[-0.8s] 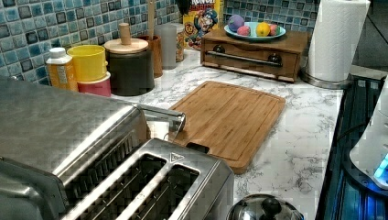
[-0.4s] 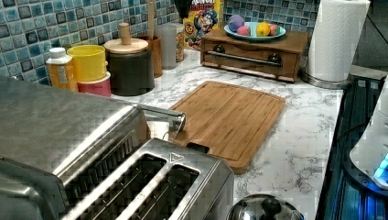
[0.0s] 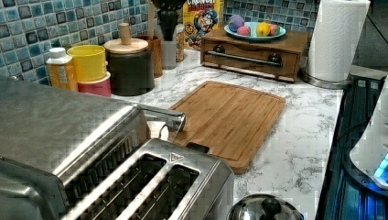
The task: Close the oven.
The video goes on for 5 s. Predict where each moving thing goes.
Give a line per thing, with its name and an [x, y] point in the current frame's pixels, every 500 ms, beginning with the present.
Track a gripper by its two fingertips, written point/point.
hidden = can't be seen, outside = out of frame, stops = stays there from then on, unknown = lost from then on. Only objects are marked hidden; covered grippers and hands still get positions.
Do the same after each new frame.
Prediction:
black robot gripper: [167, 41]/[169, 39] [155, 66]/[157, 65] [150, 74]/[152, 72] [141, 81]/[144, 80] [130, 89]/[132, 88] [145, 106]/[147, 104] [144, 110]/[146, 107] [139, 109]/[142, 106] [138, 110]/[141, 108] [142, 117]/[144, 114] [144, 120]/[147, 117]

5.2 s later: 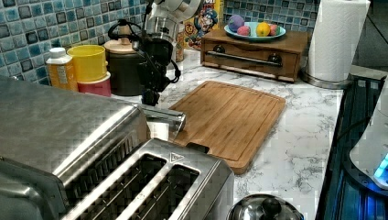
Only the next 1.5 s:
glass oven door with metal handle: [124, 128] [123, 125] [117, 118] [110, 115]
black robot gripper: [145, 120]/[147, 118] [142, 114]/[145, 111] [116, 88]/[119, 85] [59, 48]/[62, 46]

